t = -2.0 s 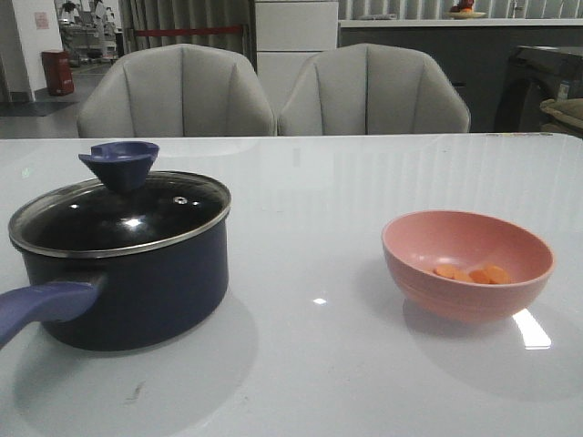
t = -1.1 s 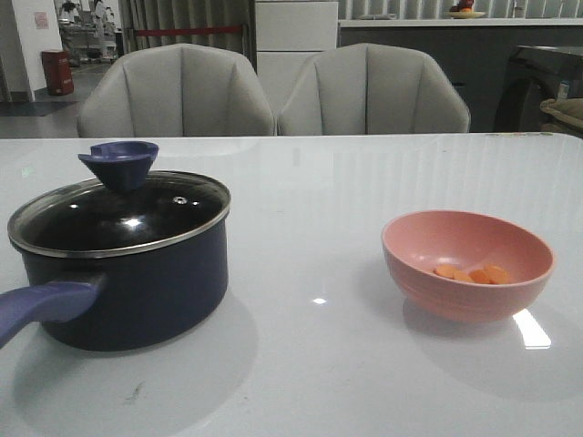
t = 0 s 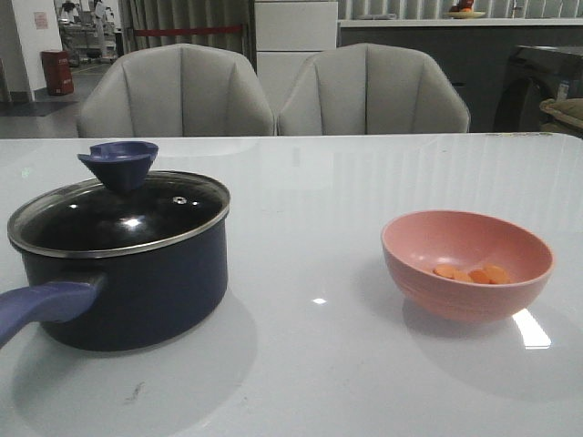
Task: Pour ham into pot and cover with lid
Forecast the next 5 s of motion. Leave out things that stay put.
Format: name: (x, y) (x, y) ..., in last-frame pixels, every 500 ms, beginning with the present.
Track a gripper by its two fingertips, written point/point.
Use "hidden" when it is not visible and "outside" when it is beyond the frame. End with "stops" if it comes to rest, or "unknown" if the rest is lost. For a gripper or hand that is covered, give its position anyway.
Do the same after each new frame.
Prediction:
glass lid with blue knob: (119, 206) (119, 206) (119, 206) (119, 206) (119, 206) (119, 206) (119, 206) (119, 206) (120, 206) (121, 203) (137, 167)
left gripper: outside outside outside outside (45, 115)/(141, 116) (65, 144)/(161, 146) (77, 155)/(174, 153) (79, 175)/(176, 175) (82, 185)/(170, 187) (86, 181)/(166, 184) (101, 142)/(179, 144)

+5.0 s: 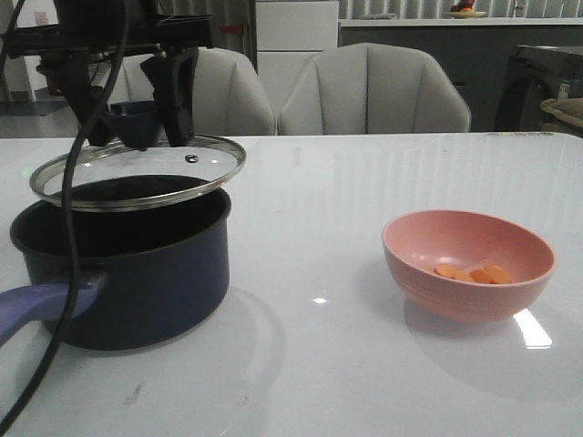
glass lid with blue knob: (138, 166) (91, 134) (3, 133) hidden (0, 276) (0, 278) (4, 276) stops
left gripper: (102, 141)/(179, 143) (58, 111)/(133, 114) outside outside outside outside outside outside outside outside outside

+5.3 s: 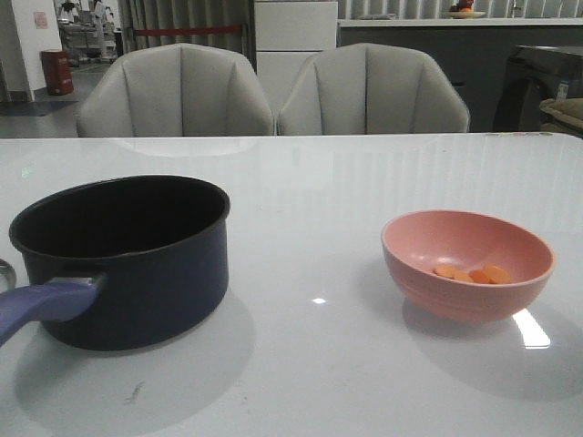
pink bowl: (468, 265) (468, 265) (468, 265) (466, 264) (457, 262) (438, 200) (347, 96) (195, 79) (115, 41) (102, 7) (106, 1)
orange ham slices: (473, 278) (473, 278) (473, 278) (471, 277) (464, 275) (439, 215) (341, 123) (201, 122) (127, 88) (114, 50) hidden
right gripper: outside outside outside (543, 209)/(576, 222) (509, 259)/(537, 267) (482, 206)/(507, 211) (390, 95)/(415, 95) (246, 70)/(268, 67) (150, 28)/(173, 24) (131, 3)/(152, 0) outside

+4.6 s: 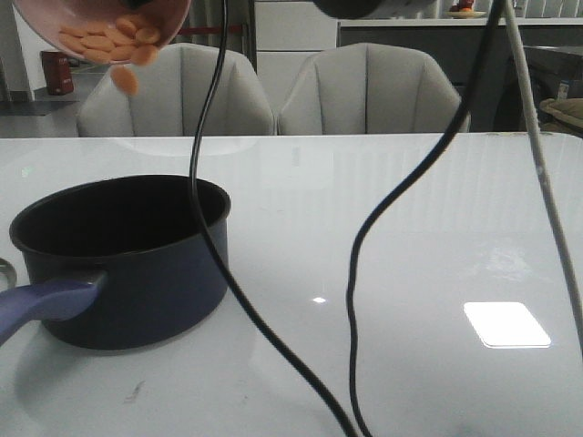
pink bowl: (101, 2) (109, 1) (119, 2) (185, 36) (314, 101) (478, 181) (487, 246) (489, 264) stops
right gripper: (134, 3)/(153, 0) outside outside outside (357, 91)/(382, 86) (518, 172)/(543, 171) (526, 239)/(554, 237) (520, 240)/(565, 236) (520, 224)/(570, 222) outside outside

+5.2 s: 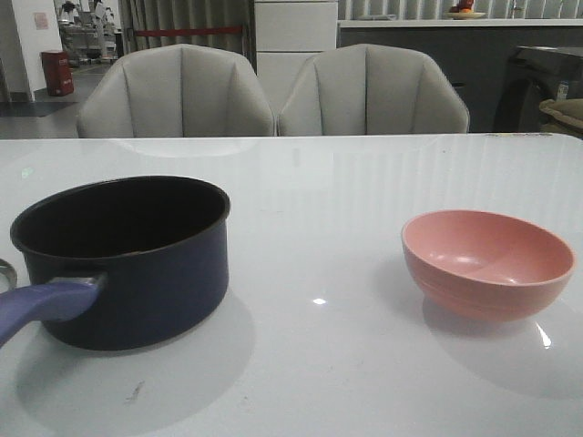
glass lid with blue knob: (5, 276) (5, 276) (5, 276) (5, 276) (5, 276) (5, 276) (5, 276) (5, 272) (5, 265) (5, 258) (30, 232)

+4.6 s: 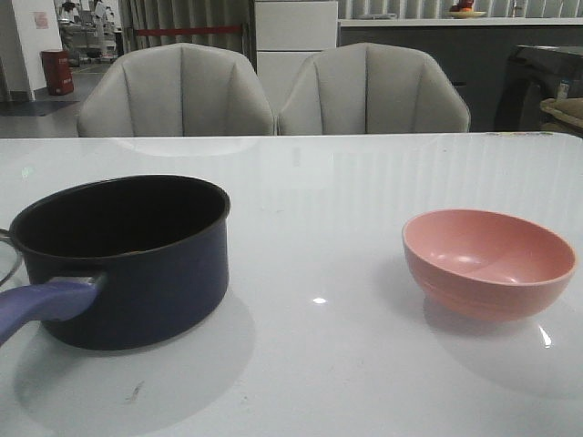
glass lid with blue knob: (5, 257) (38, 224) (71, 192) (91, 179) (101, 180) (104, 181) (109, 192) (114, 203) stops
left gripper: outside outside (38, 148)/(108, 159) (46, 149)/(116, 160) (56, 150)/(127, 160) (59, 151)/(130, 160) (69, 164)/(139, 172) (75, 163)/(151, 172) (62, 118)/(143, 127) outside outside

